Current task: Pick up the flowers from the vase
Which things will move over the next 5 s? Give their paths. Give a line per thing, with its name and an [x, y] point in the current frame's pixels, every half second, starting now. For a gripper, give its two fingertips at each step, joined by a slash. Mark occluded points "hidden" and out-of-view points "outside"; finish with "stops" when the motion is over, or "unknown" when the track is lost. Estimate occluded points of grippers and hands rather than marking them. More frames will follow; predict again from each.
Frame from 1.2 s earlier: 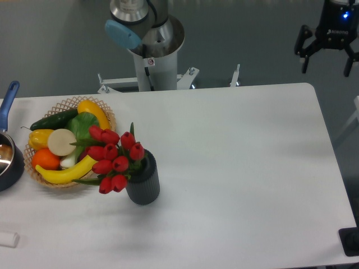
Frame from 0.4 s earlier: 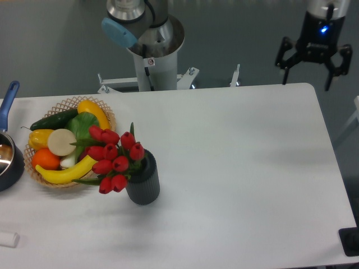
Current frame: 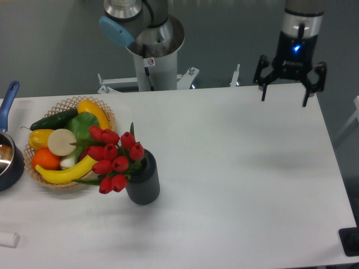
red tulip bouquet: [114, 159] [114, 159] [114, 159] [114, 159] [114, 159] [114, 159] [114, 159] [114, 160] [115, 161] [116, 159] [114, 151]
gripper: [300, 106]/[263, 101] [258, 130]/[221, 120] [212, 148]/[179, 131] [185, 157]/[160, 134] [165, 160]/[143, 135] [152, 164]/[131, 138] [142, 170]/[123, 143] [135, 172]/[119, 148] [131, 168]/[123, 156] [133, 166]/[124, 155] [130, 157]/[120, 146]

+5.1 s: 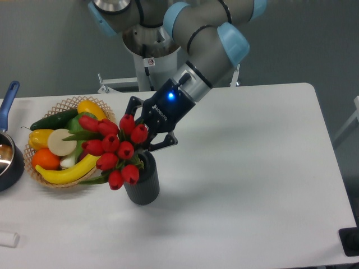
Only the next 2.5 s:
red tulip bouquet: [113, 150] [112, 141] [111, 136] [109, 128] [140, 123] [214, 126]
gripper: [130, 156]/[120, 145] [130, 147]/[118, 136] [128, 144]/[116, 131] [126, 138]/[112, 125] [148, 132]/[132, 120] [229, 137]/[211, 127]

